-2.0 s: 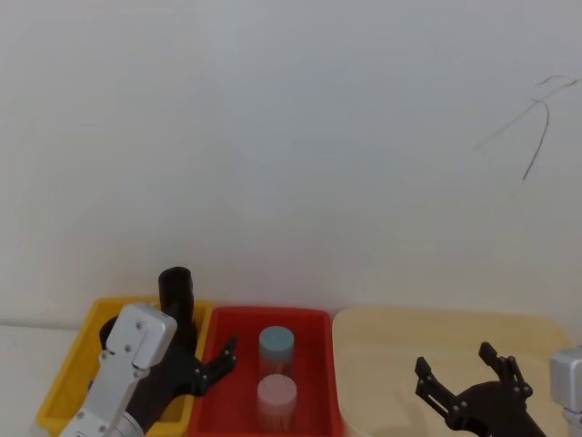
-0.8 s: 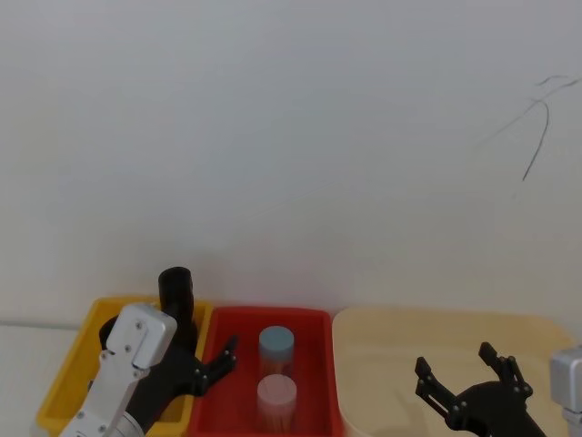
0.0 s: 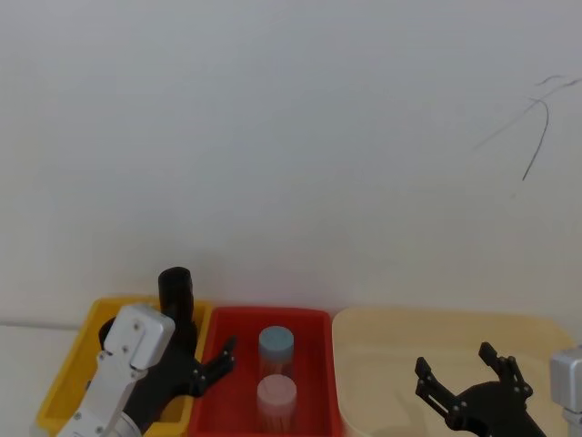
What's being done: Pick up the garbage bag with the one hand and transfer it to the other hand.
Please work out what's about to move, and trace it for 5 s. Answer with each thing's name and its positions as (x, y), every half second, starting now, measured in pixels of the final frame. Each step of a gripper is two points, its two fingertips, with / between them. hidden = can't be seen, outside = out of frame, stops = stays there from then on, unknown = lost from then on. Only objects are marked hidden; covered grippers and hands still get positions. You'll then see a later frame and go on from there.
black garbage bag roll: (135, 365) (135, 365) (135, 365) (135, 365) (135, 365) (135, 365) (135, 365) (135, 365) (135, 365) (137, 365) (138, 340)
robot's left gripper: (176, 308)/(231, 341) (152, 310)/(207, 344) (115, 324)/(170, 357) (81, 346)/(136, 375) (78, 347)/(132, 374) (86, 340)/(138, 367) (101, 335)/(151, 361) (118, 330)/(167, 356) (129, 327)/(171, 350) (139, 330)/(165, 344) (143, 323)/(168, 337)

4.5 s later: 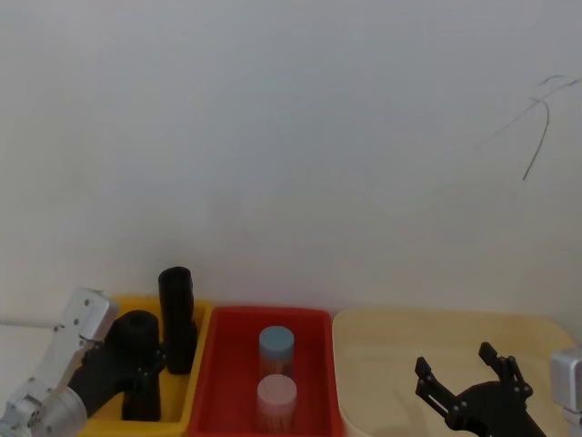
black garbage bag roll: (137, 365) (138, 340) (139, 315) (147, 297) (183, 305) (218, 313) (248, 321) (275, 329) (288, 335) (305, 340) (316, 345)
robot's left gripper: (139, 330)/(165, 344) (143, 323)/(168, 337) (140, 282)/(165, 297) (146, 255)/(170, 271) (188, 264)/(210, 282) (228, 271)/(249, 292) (260, 277)/(279, 300) (288, 285)/(306, 310) (301, 290)/(318, 317) (320, 295)/(336, 322) (333, 299)/(349, 327)
robot's right gripper: (419, 361)/(480, 345) (409, 363)/(468, 343) (395, 365)/(450, 333) (388, 380)/(438, 335) (371, 393)/(418, 344) (351, 399)/(397, 351) (327, 412)/(372, 363) (300, 414)/(345, 364) (293, 403)/(338, 355) (290, 399)/(334, 353) (278, 411)/(320, 362)

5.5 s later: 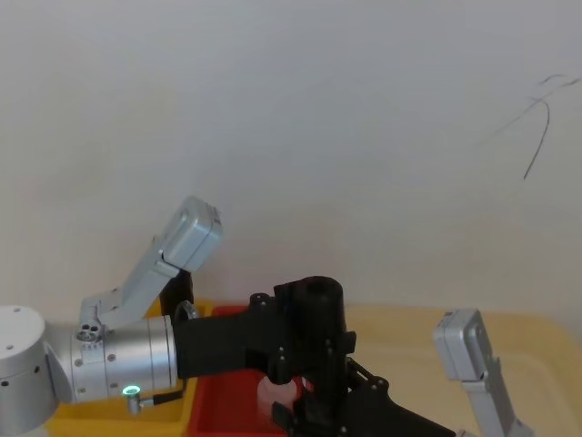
black garbage bag roll: (319, 353) (320, 358) (322, 357) (346, 341) (370, 325) (395, 310) (425, 298) (442, 301) (424, 337) (389, 391) (372, 412)
robot's left gripper: (338, 310)/(353, 339) (340, 318)/(354, 347) (338, 314)/(359, 356) (326, 304)/(353, 359) (298, 289)/(326, 335) (265, 278)/(295, 315) (235, 273)/(271, 303) (213, 276)/(257, 301) (204, 279)/(251, 303) stops
robot's right gripper: (272, 409)/(314, 361) (278, 397)/(305, 367) (283, 392)/(306, 367) (301, 375)/(324, 352) (329, 353)/(353, 333) (360, 330)/(386, 314) (393, 314)/(419, 302) (409, 313)/(435, 304) (406, 318)/(446, 306) (404, 321)/(452, 307) (396, 324)/(443, 308)

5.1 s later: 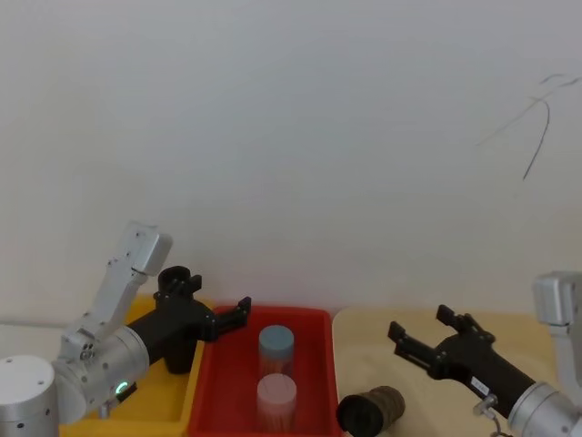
robot's right gripper: (390, 327)/(436, 309) (345, 356)/(386, 323) (312, 372)/(348, 331) (298, 389)/(330, 343) (284, 400)/(314, 352) (270, 402)/(298, 353) (260, 406)/(288, 357) (255, 409)/(282, 361) (257, 410)/(284, 364) (262, 405)/(282, 372) (262, 400)/(281, 369)

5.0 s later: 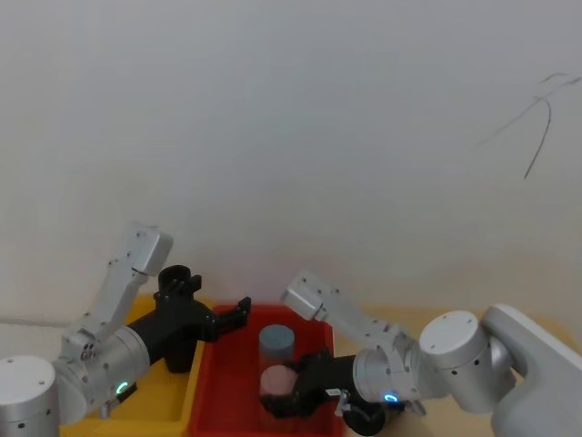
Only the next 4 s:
pink-lidded toothpick jar: (278, 398) (278, 360) (330, 302) (391, 296) (419, 328) (428, 365) (436, 402) stops
robot's left gripper: (201, 280)/(248, 304) (200, 280)/(248, 304) (201, 280)/(248, 304) (201, 280)/(248, 304) (201, 280)/(248, 304) (201, 280)/(248, 304) (208, 285)/(254, 309) (231, 294)/(274, 319) (236, 290)/(279, 315)
robot's right gripper: (262, 400)/(281, 369) (264, 355)/(286, 327) (313, 288)/(340, 265) (385, 283)/(415, 263) (419, 325)/(448, 306) (424, 347)/(466, 320) (423, 336)/(467, 310) (397, 306)/(445, 282) (362, 298)/(411, 276)

